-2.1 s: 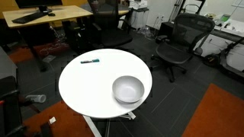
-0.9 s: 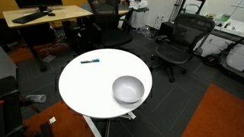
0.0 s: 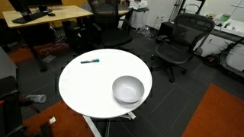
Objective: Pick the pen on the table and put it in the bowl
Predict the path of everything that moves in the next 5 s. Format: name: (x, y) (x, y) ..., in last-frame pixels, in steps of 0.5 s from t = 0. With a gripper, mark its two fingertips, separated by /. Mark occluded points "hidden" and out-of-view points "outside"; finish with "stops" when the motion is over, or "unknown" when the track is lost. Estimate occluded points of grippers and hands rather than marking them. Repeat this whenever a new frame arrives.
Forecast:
gripper: (30, 20)/(29, 13) (43, 27)/(42, 21) (52, 34)/(52, 28) (61, 39)/(60, 33) (69, 43)/(67, 36) (76, 46)/(74, 39) (80, 50)/(78, 43) (84, 56)/(82, 49) (88, 60)/(86, 53) (89, 62)/(88, 55) (90, 63)/(89, 56)

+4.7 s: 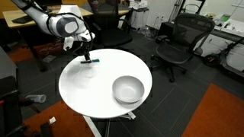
black marker with teal cap: (90, 61) (90, 61) (90, 61) (89, 57) (88, 49) (92, 46) (96, 43) (101, 46) (109, 54) (117, 63) (124, 71)
gripper: (90, 62)/(89, 55) (90, 63)/(89, 57) (90, 62)/(90, 60) (90, 59)/(90, 58) (87, 49)/(87, 47) (88, 45)/(88, 44) (93, 43)/(94, 42) (102, 46)/(102, 44) (109, 55)/(109, 52) (117, 66)/(117, 63) (124, 74)/(124, 71)

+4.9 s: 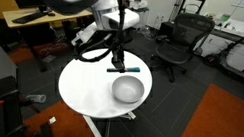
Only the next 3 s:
black marker with teal cap: (124, 70) (127, 75) (128, 79) (128, 85) (128, 95) stops
gripper: (123, 72)/(123, 69) (126, 77)/(126, 75) (127, 81)/(128, 78) (127, 83)/(128, 80) (127, 86)/(128, 77) (126, 87)/(129, 74) (126, 87)/(129, 74)

